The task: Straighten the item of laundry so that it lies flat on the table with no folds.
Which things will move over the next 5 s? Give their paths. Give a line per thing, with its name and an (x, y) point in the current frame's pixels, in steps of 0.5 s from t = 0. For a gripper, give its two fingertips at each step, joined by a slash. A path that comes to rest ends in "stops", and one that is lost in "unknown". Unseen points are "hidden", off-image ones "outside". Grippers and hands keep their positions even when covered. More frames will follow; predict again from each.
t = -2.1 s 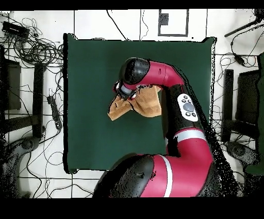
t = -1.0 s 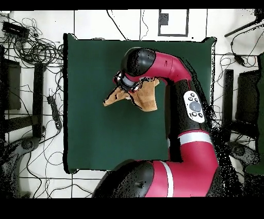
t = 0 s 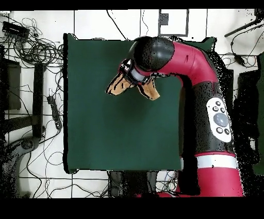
tan towel: (134, 80) (134, 79) (130, 76) (125, 78) (124, 81) stops
gripper: (133, 79)/(133, 79) (133, 79)/(133, 79) (127, 76)/(127, 76) (123, 80)/(123, 80) (122, 84)/(122, 84) (122, 84)/(122, 84) (122, 84)/(122, 84) (118, 79)/(126, 84) (119, 79)/(127, 84) (126, 81)/(133, 85) (143, 87)/(150, 92)

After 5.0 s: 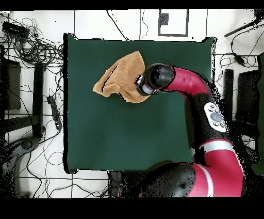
gripper: (142, 87)/(148, 91) (147, 93)/(153, 98) (144, 95)/(144, 95) (139, 94)/(141, 97) (138, 93)/(144, 98) (145, 98)/(151, 103) (147, 100)/(153, 105) (140, 101)/(146, 105) (133, 101)/(139, 105) (133, 101)/(139, 105) (137, 103)/(137, 103)

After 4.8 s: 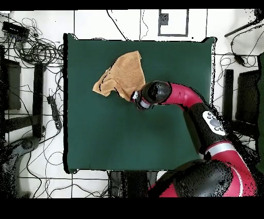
gripper: (134, 101)/(139, 104) (138, 103)/(138, 103) (138, 103)/(138, 103) (137, 104)/(137, 104) (138, 102)/(138, 102) (138, 92)/(138, 92) (131, 89)/(131, 89) (131, 94)/(131, 94) (136, 98)/(136, 98) stops

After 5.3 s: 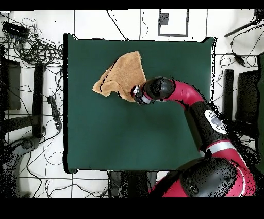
tan towel: (124, 79) (124, 79) (125, 80) (127, 81) (127, 81) (129, 82) stops
gripper: (135, 97)/(135, 97) (135, 97)/(135, 97) (137, 99)/(137, 99) (143, 100)/(143, 100) (146, 102)/(146, 102) (151, 104)/(151, 104) (155, 105)/(155, 105) (156, 112)/(156, 112) (162, 116)/(162, 116) (168, 119)/(168, 119) (166, 113)/(166, 113)

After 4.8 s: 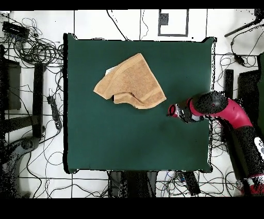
tan towel: (131, 83) (131, 83) (131, 83) (131, 84) (131, 84) (132, 85) (133, 85) (136, 89) (140, 92) stops
gripper: (170, 117)/(170, 117) (154, 106)/(154, 106) (140, 100)/(140, 100) (138, 101)/(138, 101) (140, 103)/(140, 103) (140, 103)/(140, 103) (143, 104)/(143, 104) (152, 107)/(152, 107) (157, 109)/(157, 109) stops

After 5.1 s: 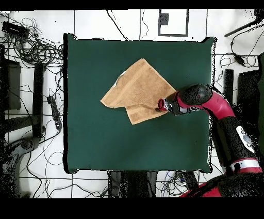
gripper: (158, 110)/(158, 110) (170, 114)/(170, 114) (159, 99)/(159, 99) (136, 91)/(136, 91) (126, 93)/(126, 93) (126, 105)/(126, 105) (133, 110)/(133, 110) (139, 110)/(139, 110) (139, 113)/(139, 113) (134, 117)/(134, 117) (133, 118)/(133, 118)

